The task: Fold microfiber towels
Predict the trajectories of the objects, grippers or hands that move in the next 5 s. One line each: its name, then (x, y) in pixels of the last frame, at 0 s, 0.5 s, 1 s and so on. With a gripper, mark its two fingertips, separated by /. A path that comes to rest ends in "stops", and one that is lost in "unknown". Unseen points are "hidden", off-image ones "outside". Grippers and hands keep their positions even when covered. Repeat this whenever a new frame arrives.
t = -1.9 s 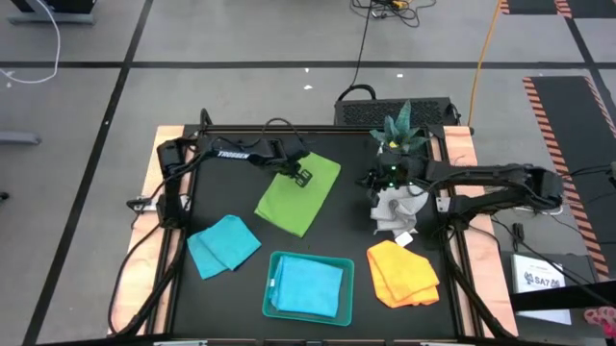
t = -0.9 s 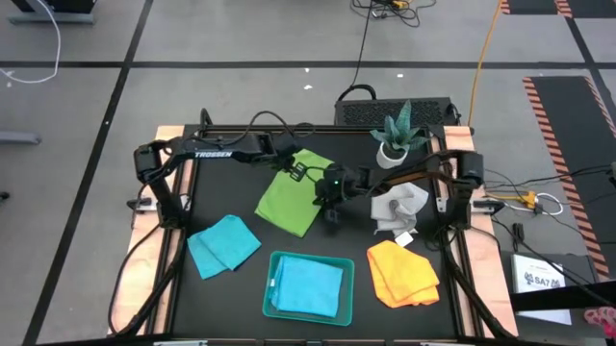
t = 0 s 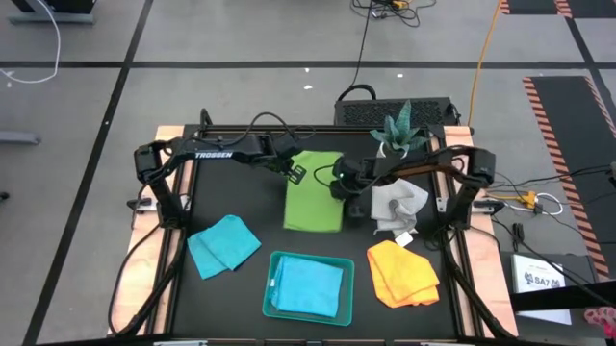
robot's left gripper: (289, 165)/(289, 165) (289, 163)/(289, 163) (286, 154)/(290, 156) (288, 153)/(295, 156) (290, 152)/(297, 154) (291, 154)/(297, 156) (287, 156)/(294, 158) (286, 155)/(293, 156) (287, 153)/(293, 155) (273, 153)/(280, 156) (289, 145)/(295, 149)
robot's right gripper: (338, 198)/(338, 198) (340, 181)/(340, 181) (341, 159)/(341, 159) (341, 150)/(344, 144) (326, 160)/(329, 153) (314, 158)/(316, 152) (328, 153)/(330, 146) (337, 146)/(339, 140) (339, 151)/(342, 145) stops

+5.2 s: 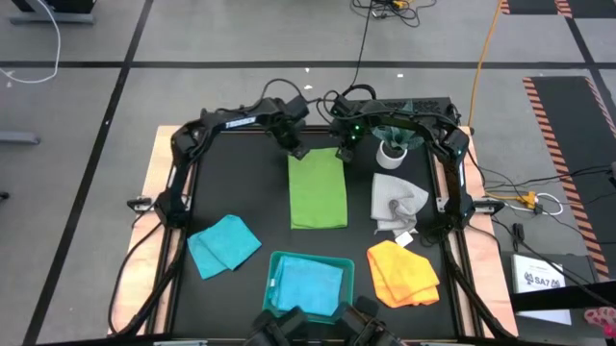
robot's right gripper: (343, 150)/(346, 144) (343, 146)/(345, 140) (338, 148)/(340, 142) (337, 150)/(340, 144) (336, 150)/(339, 145) (336, 150)/(339, 145) (336, 151)/(339, 145) (335, 151)/(337, 146) (339, 156)/(342, 151) (336, 161)/(339, 157) (337, 158)/(337, 158)

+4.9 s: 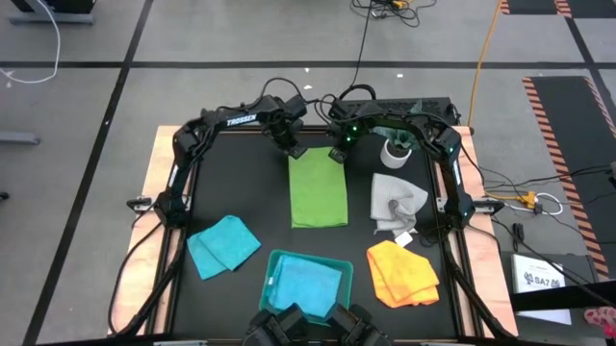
robot's left gripper: (287, 151)/(292, 156) (289, 155)/(294, 158) (288, 150)/(291, 153) (286, 151)/(289, 155) (286, 154)/(288, 157) (283, 149)/(286, 152) (284, 154)/(288, 157) (291, 155)/(292, 156) (294, 166)/(295, 171) (283, 163)/(284, 172) (284, 168)/(286, 170)
robot's right gripper: (337, 158)/(337, 158) (337, 158)/(337, 158) (337, 156)/(337, 156) (338, 156)/(338, 156) (339, 151)/(339, 151) (336, 162)/(336, 162) (339, 162)/(339, 162) (343, 186)/(343, 186) (344, 180)/(344, 180) stops

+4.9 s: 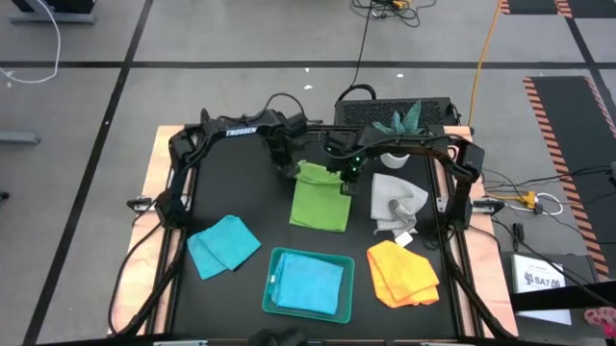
green microfiber towel: (321, 196) (321, 197) (321, 197) (321, 197) (321, 197) (321, 200) (321, 202) (321, 209) (321, 215) stops
robot's left gripper: (283, 168)/(285, 172) (296, 164)/(299, 166) (291, 171)/(299, 175) (298, 173)/(305, 176) (300, 173)/(302, 174) (302, 176)/(302, 176) (299, 184)/(299, 184) (300, 203)/(300, 204) (296, 214)/(296, 215) (289, 211)/(291, 215) (289, 216)/(292, 224)
robot's right gripper: (345, 180)/(345, 180) (345, 180)/(345, 180) (344, 180)/(344, 180) (344, 180)/(344, 180) (345, 180)/(345, 180) (347, 184)/(347, 184) (347, 192)/(347, 192) (350, 215)/(350, 215) (346, 231)/(346, 231) (341, 238)/(340, 235) (339, 230)/(338, 224)

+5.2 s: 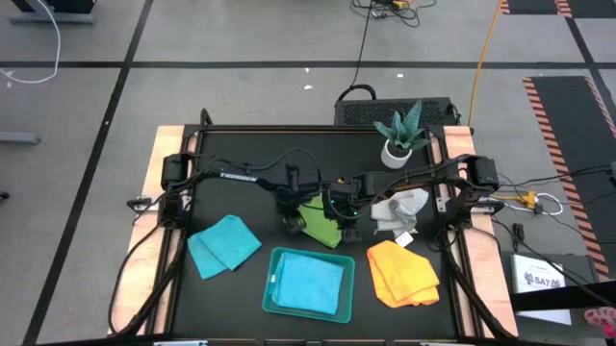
green microfiber towel: (321, 218) (321, 218) (321, 208) (321, 197) (322, 197) stops
robot's left gripper: (287, 215)/(291, 222) (279, 203)/(283, 211) (268, 195)/(272, 202) (280, 182)/(286, 189) (300, 183)/(306, 189) (302, 192)/(308, 198) (311, 204)/(316, 209) (306, 203)/(312, 209) (299, 208)/(303, 213) (312, 201)/(313, 202) (311, 192)/(311, 193)
robot's right gripper: (338, 229)/(337, 223) (341, 229)/(341, 224) (342, 211)/(342, 209) (341, 182)/(341, 180) (342, 202)/(342, 200) (351, 211)/(351, 209) (344, 193)/(344, 191) (347, 184)/(347, 182) stops

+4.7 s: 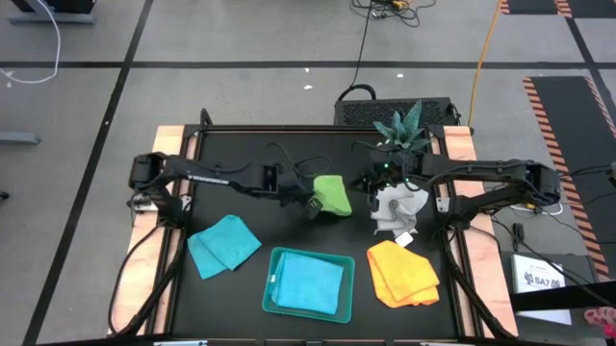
green microfiber towel: (328, 196) (325, 196) (325, 196) (325, 196) (325, 196) (326, 195) (329, 200) (327, 215) (317, 241) (311, 269) (313, 284)
robot's left gripper: (313, 191)/(314, 192) (310, 192)/(310, 192) (309, 193)/(310, 194) (309, 194)/(310, 196) (309, 194)/(310, 195) (308, 195)/(309, 195) (311, 201)/(312, 202) (307, 210)/(308, 210) (297, 241)/(297, 242) (290, 267)/(291, 268) (289, 278)/(289, 279)
robot's right gripper: (349, 187)/(350, 185) (347, 186)/(347, 184) (345, 187)/(345, 185) (341, 198)/(344, 191) (332, 197)/(336, 191) (330, 191)/(330, 191) (338, 192)/(338, 192) (339, 215)/(339, 215) (326, 235)/(326, 235) (323, 283)/(323, 283) (334, 286)/(334, 286)

